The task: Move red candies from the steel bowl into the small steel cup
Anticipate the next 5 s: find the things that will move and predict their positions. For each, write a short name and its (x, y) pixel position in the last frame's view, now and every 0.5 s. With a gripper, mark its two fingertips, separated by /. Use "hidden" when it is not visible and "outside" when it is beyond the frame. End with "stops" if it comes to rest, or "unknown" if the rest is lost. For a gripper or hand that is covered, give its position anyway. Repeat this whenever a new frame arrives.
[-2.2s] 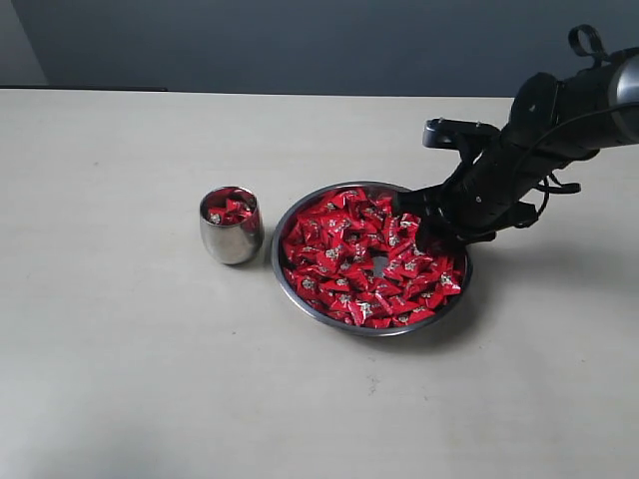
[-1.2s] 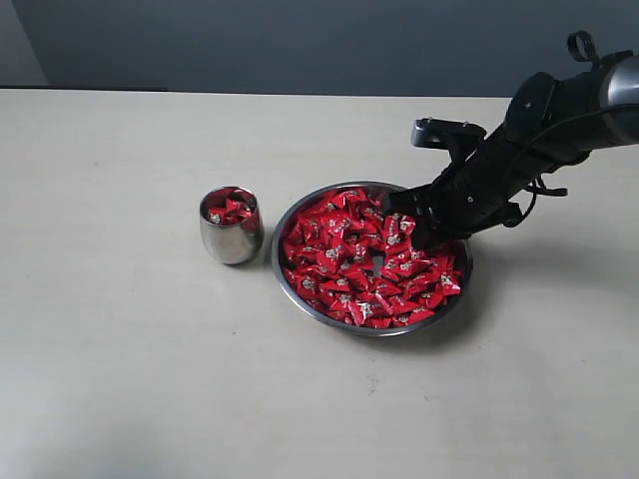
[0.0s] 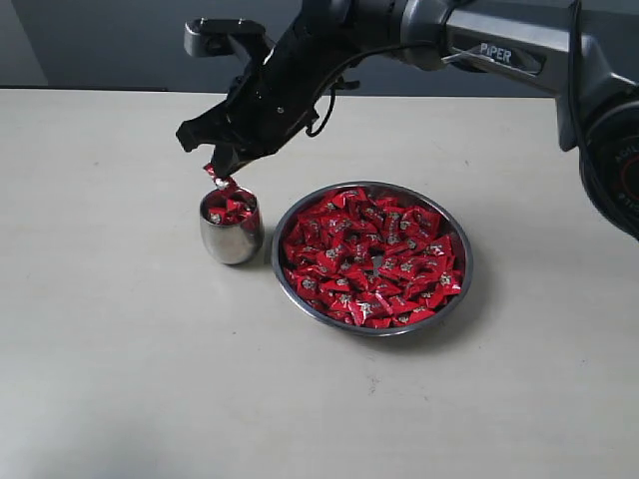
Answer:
red wrapped candy: (221, 180) (226, 191) (231, 203) (234, 203) (237, 201) stops
robot's right gripper: (211, 169)/(211, 169) (227, 180)/(227, 180) (219, 196)/(219, 196) (208, 203)/(236, 192) (204, 200)/(232, 190) (216, 141)/(237, 132) (349, 107)/(359, 105) (424, 164)/(434, 164) (380, 224)/(390, 224) (372, 238)/(400, 236) (371, 244)/(398, 242)

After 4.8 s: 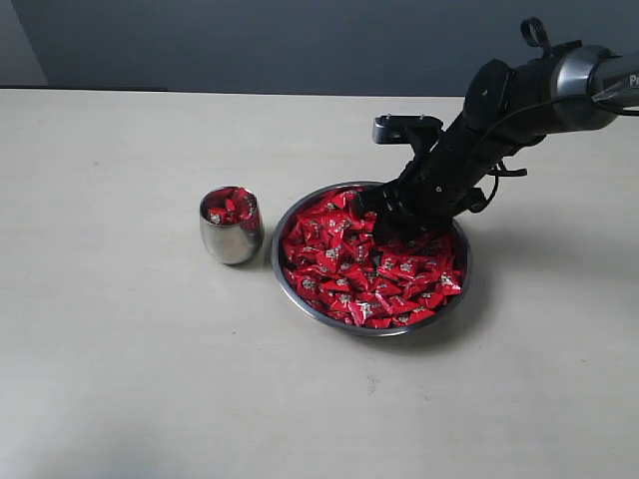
red wrapped candy: (398, 249) (395, 251) (392, 251) (389, 250) (385, 235) (370, 194) (340, 146) (230, 165) (226, 202) (225, 205) (224, 208)
robot's right gripper: (372, 243)/(400, 241) (365, 260)/(392, 253) (364, 262)/(391, 252) (375, 258)/(390, 252) (367, 236)/(383, 230) (361, 201)/(377, 196) (313, 150)/(331, 145) (201, 178)/(219, 171) (197, 207)/(214, 198) (206, 212)/(222, 202) (216, 217)/(232, 206)

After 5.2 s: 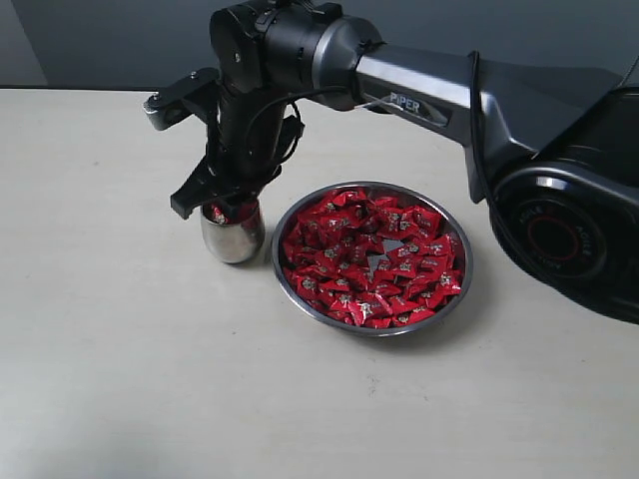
robot's right gripper: (216, 222)/(236, 208) (211, 222)/(240, 202) (189, 159)/(221, 139) (217, 133)/(248, 110) (237, 85)/(272, 69) (264, 93)/(295, 81) (404, 197)/(436, 182) (392, 225)/(422, 213) (363, 237)/(392, 226) (343, 238)/(370, 229) (351, 272)/(378, 261)

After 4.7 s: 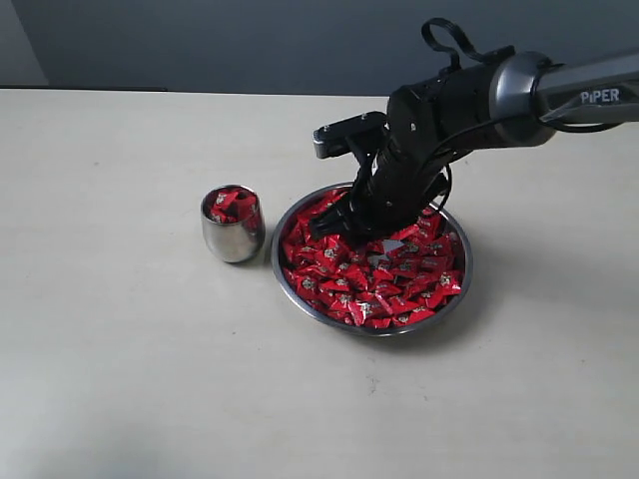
red wrapped candy: (357, 254) hidden (357, 258) (357, 257) (361, 239) (361, 213) (335, 184) (276, 149) (233, 182) (229, 204) (229, 205)
robot's right gripper: (345, 250)/(372, 240) (350, 272)/(377, 262) (343, 265)/(370, 256) (348, 261)/(361, 257) (353, 241)/(360, 238) (355, 220)/(362, 218) (339, 155)/(347, 153) (263, 130)/(270, 129) (208, 182)/(215, 180) (222, 211)/(228, 208) (213, 216)/(238, 204)

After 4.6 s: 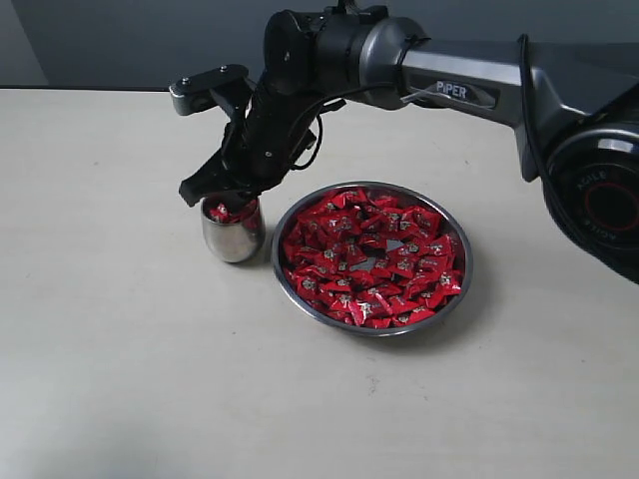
robot's right gripper: (222, 211)/(228, 208) (212, 217)/(239, 204) (205, 195)/(231, 182) (204, 131)/(232, 117) (253, 81)/(283, 69) (385, 50)/(418, 39) (434, 67)/(469, 57) (436, 83)/(471, 76) (448, 59)/(485, 53) (494, 33)/(537, 23) (556, 65)/(600, 47)

